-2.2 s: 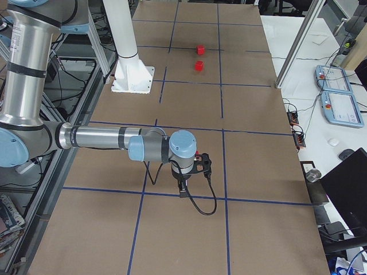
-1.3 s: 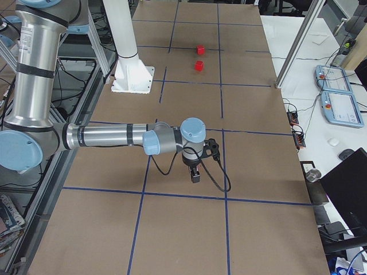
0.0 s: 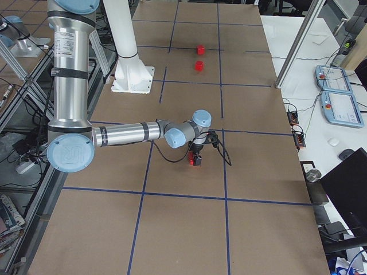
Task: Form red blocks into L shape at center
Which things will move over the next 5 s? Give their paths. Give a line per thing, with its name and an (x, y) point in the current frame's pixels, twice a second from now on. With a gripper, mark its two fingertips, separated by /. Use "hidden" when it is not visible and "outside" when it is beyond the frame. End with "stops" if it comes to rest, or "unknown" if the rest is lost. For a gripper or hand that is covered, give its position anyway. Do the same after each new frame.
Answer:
red block: (194, 158) (195, 156) (197, 144) (200, 110) (198, 91) (193, 79) stops
robot's right gripper: (191, 150)/(195, 164) (189, 153)/(193, 167) (195, 146)/(197, 154) (200, 109)/(201, 116) (195, 82)/(195, 87) (192, 78)/(191, 83) (191, 79)/(190, 84) (190, 79)/(190, 84) (190, 79)/(189, 84) (190, 77)/(190, 84) (200, 68)/(200, 77)

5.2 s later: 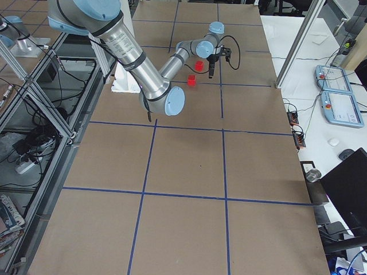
red block: (199, 66) (199, 66) (199, 66) (199, 66) (199, 66) (199, 66) (199, 66) (200, 67) (202, 69) (205, 71) (206, 74)
robot's left gripper: outside outside/(200, 0) outside/(205, 0) (214, 2)/(209, 6) (212, 22)/(208, 26) (204, 50)/(201, 55) (201, 60)/(200, 67) (200, 65)/(198, 71) (200, 67)/(199, 71) (204, 71)/(205, 75) (206, 78)/(207, 82)
robot's right gripper: (207, 68)/(207, 78) (229, 90)/(231, 101) (227, 127)/(234, 140) (191, 155)/(198, 172) (178, 167)/(182, 185) (177, 168)/(181, 187) (177, 169)/(180, 187) stops

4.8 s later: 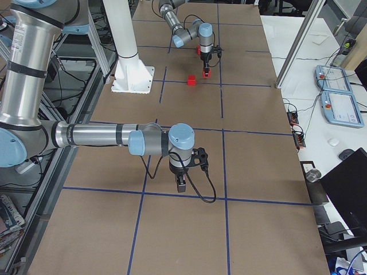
red block: (206, 73) (204, 76) (203, 79) (201, 80) stops
robot's left gripper: (207, 76)/(208, 81) (204, 79)/(204, 84) (202, 79)/(202, 84) (200, 80)/(201, 85) (200, 80)/(200, 85) (198, 81)/(198, 86) (198, 81)/(198, 86) (198, 79)/(198, 86) (200, 67)/(200, 75) (202, 46)/(202, 54) (203, 40)/(204, 48)

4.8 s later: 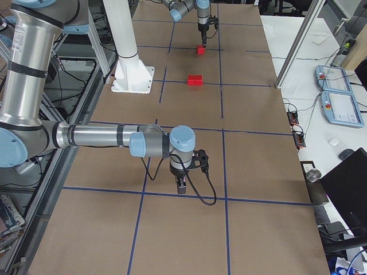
red block: (201, 50) (201, 50) (201, 50) (201, 50) (201, 50) (201, 50) (201, 50) (200, 54) (199, 59) (198, 63) (198, 68)
robot's left gripper: (203, 41)/(204, 49) (202, 39)/(203, 46) (203, 43)/(205, 49) (202, 44)/(204, 51) (200, 46)/(202, 53) (198, 48)/(200, 54) (199, 51)/(200, 55) (200, 53)/(203, 56) (200, 57)/(206, 59) (194, 67)/(201, 68) (195, 74)/(202, 75)

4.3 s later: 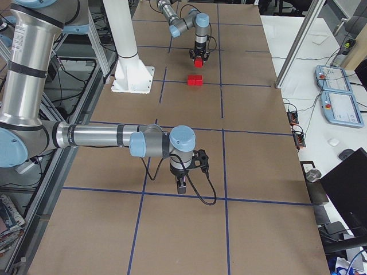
red block: (198, 62) (198, 66) (198, 70) (198, 74) stops
robot's left gripper: (195, 63)/(202, 64) (195, 72)/(202, 73) (194, 76)/(201, 77) (194, 77)/(201, 77) (194, 77)/(201, 77) (195, 77)/(202, 77) (195, 77)/(202, 77) (195, 77)/(202, 77) (195, 77)/(202, 78) (195, 77)/(202, 78) (193, 76)/(205, 76)

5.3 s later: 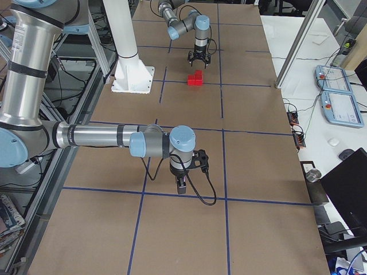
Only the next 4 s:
robot's left gripper: (192, 70)/(205, 71) (190, 52)/(201, 55) (195, 33)/(199, 39) (208, 12)/(206, 18) outside/(205, 3) outside/(198, 2) stops

